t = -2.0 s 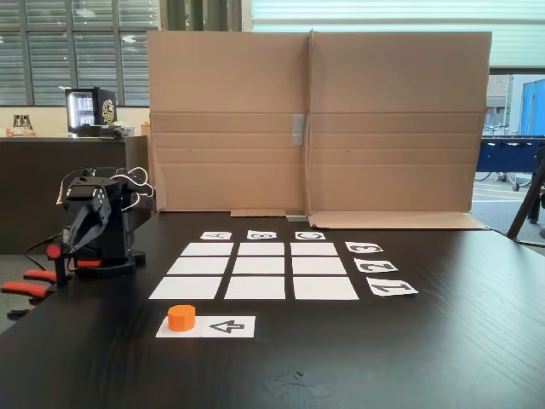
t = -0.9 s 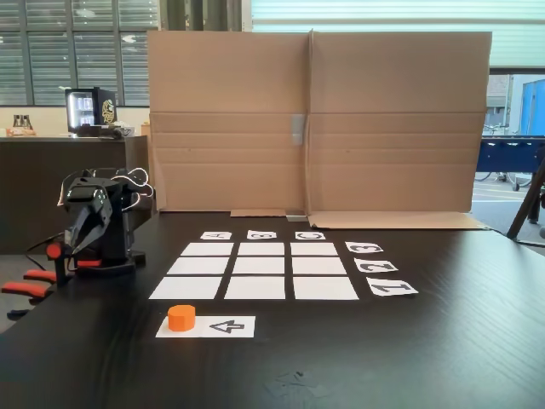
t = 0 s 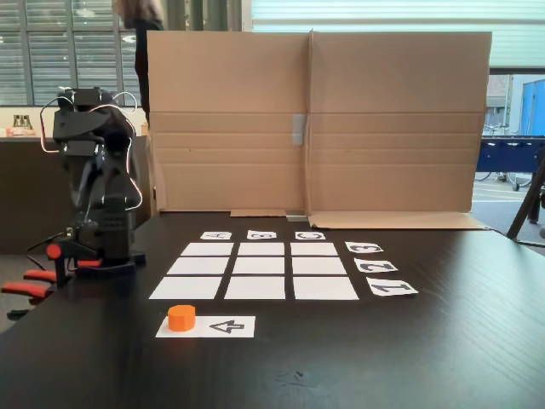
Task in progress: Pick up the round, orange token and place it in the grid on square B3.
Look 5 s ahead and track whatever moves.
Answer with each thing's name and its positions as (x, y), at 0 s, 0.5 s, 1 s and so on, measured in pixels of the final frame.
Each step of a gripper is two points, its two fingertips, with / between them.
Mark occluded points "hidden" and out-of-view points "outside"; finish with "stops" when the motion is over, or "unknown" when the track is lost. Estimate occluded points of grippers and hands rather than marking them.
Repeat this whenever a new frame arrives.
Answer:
round orange token: (181, 318) (181, 318) (181, 318) (181, 318) (181, 318) (181, 318) (182, 318) (188, 307) (214, 251) (254, 192) (262, 194)
gripper: (85, 226)/(82, 220) (87, 229)/(108, 222) (111, 255)/(154, 260) (139, 276)/(193, 289) (161, 288)/(218, 304) (169, 295)/(226, 313) (173, 310)/(219, 325) (178, 317)/(188, 321) (206, 256)/(218, 253) (249, 195)/(260, 190) (252, 197)/(261, 193)

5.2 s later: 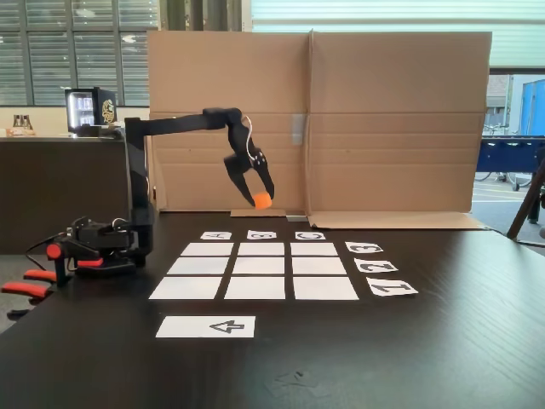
round orange token: (262, 200) (259, 224) (258, 236) (256, 245) stops
gripper: (253, 206)/(262, 202) (247, 235)/(257, 233) (246, 243)/(255, 241) (245, 245)/(271, 242) (243, 218)/(270, 203) (230, 195)/(243, 164) (90, 226)/(90, 225) (41, 252)/(41, 252) stops

